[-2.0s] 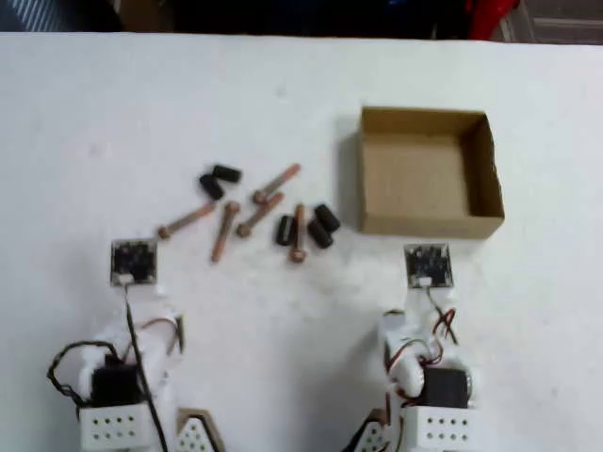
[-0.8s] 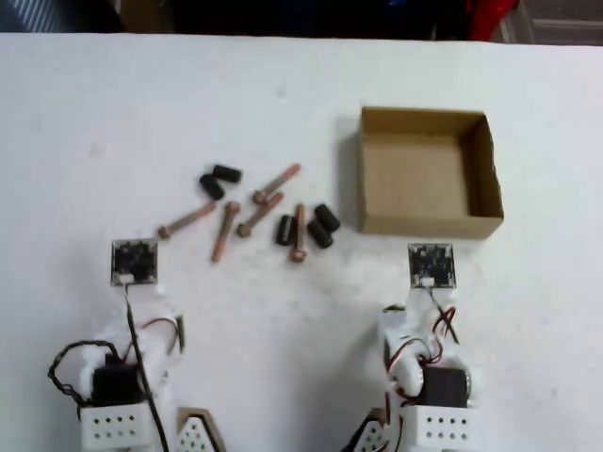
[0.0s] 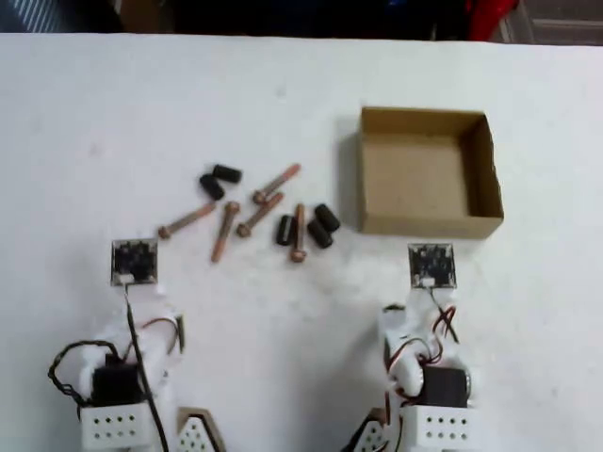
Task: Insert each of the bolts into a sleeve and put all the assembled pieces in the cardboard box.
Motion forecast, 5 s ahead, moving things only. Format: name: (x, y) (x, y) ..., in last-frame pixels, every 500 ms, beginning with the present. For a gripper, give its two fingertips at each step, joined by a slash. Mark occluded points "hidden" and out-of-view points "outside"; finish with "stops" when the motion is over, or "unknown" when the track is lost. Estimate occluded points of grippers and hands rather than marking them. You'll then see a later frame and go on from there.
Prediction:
right gripper: (397, 305)/(405, 306) (399, 271)/(408, 273) (393, 302)/(402, 299) (399, 282)/(427, 269) (412, 256)/(447, 242) (380, 201)/(407, 184) (331, 202)/(357, 184) (320, 209)/(346, 190) (311, 206)/(337, 187) (319, 210)/(345, 191) (327, 214)/(352, 195)

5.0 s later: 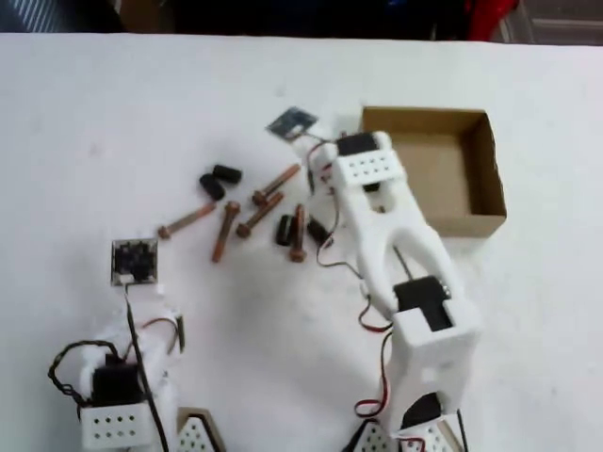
right gripper: (327, 214)/(352, 195) (315, 224)/(338, 204) (315, 224)/(337, 204) (327, 216)/(348, 198) (325, 216)/(344, 199) (319, 211)/(338, 195) (315, 212)/(336, 196) (313, 211)/(334, 195) (312, 209)/(333, 193) (311, 214)/(333, 199) (313, 222)/(331, 208)

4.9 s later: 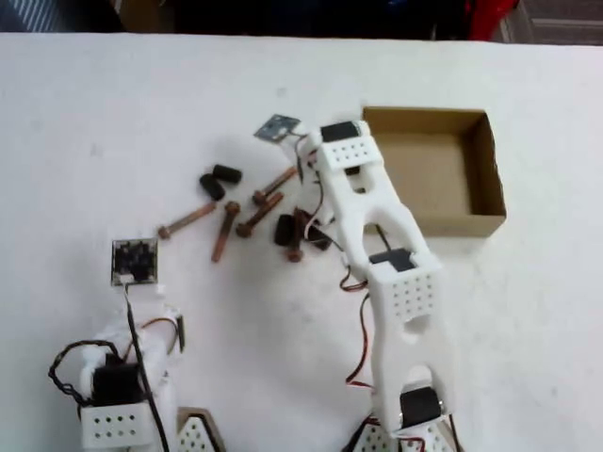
right gripper: (312, 222)/(333, 207) (317, 221)/(329, 209) (326, 213)/(337, 202) (340, 200)/(351, 189) (360, 245)/(372, 234) (370, 284)/(383, 273) (366, 300)/(378, 289) (364, 299)/(376, 289) (359, 291)/(371, 281) (352, 280)/(365, 270) (353, 282)/(366, 273)

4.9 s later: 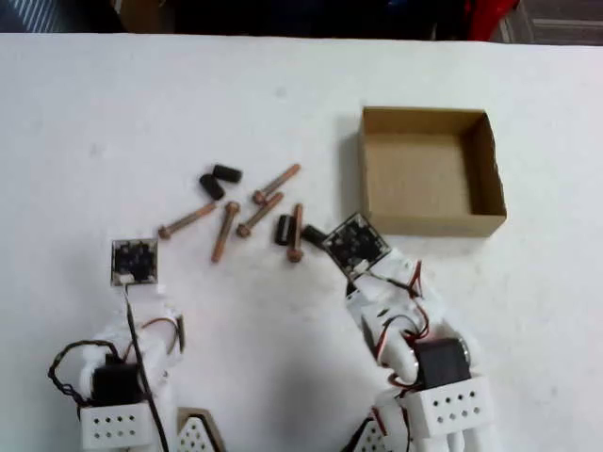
left gripper: (166, 325)/(158, 325) (166, 325)/(158, 325) (166, 325)/(158, 325) (160, 315)/(152, 315) (113, 269)/(105, 268) (98, 236)/(88, 231) (148, 236)/(132, 221) (186, 237)/(166, 215) (179, 240)/(165, 219) (174, 244)/(164, 223) (179, 250)/(167, 227)

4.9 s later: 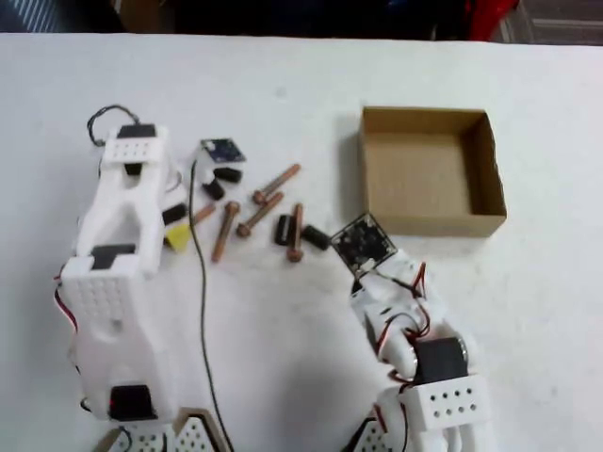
copper-colored bolt: (187, 224) (187, 224) (188, 224) (189, 224) (188, 218) (186, 242) (192, 260) (193, 262) (191, 264) stops
left gripper: (179, 250)/(167, 227) (179, 249)/(168, 228) (179, 248)/(169, 229) (178, 243)/(171, 230) (171, 236)/(167, 224) (164, 253)/(163, 240) (171, 268)/(172, 253) (173, 271)/(174, 253) (170, 253)/(170, 234) (173, 230)/(167, 213) (194, 225)/(176, 222)

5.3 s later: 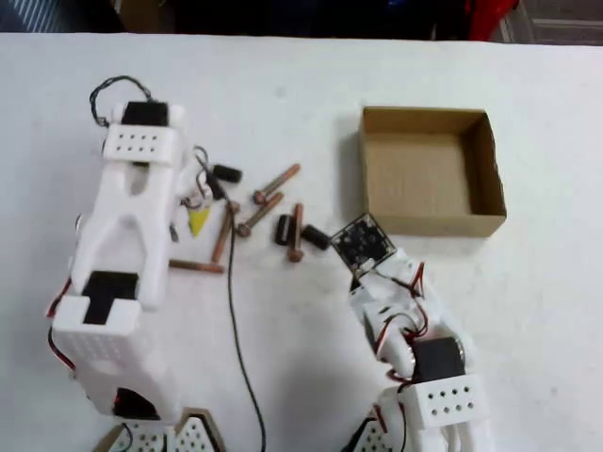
copper-colored bolt: (189, 266) (189, 266) (189, 266) (189, 266) (189, 265) (189, 264) (185, 267) (175, 266) (167, 257) (153, 226) (138, 218)
left gripper: (195, 235)/(176, 241) (181, 234)/(166, 245) (180, 240)/(167, 252) (184, 257)/(172, 269) (187, 260)/(177, 271) (185, 258)/(178, 269) (184, 257)/(175, 265) (181, 258)/(170, 258) (176, 250)/(165, 246) (161, 219)/(150, 216) (144, 214)/(133, 212)
right gripper: (354, 277)/(367, 267) (354, 277)/(367, 267) (354, 277)/(367, 267) (354, 277)/(367, 267) (354, 277)/(367, 267) (354, 277)/(367, 267) (354, 277)/(367, 267) (354, 277)/(367, 267) (348, 278)/(360, 269) (315, 279)/(327, 268) (276, 251)/(290, 240)

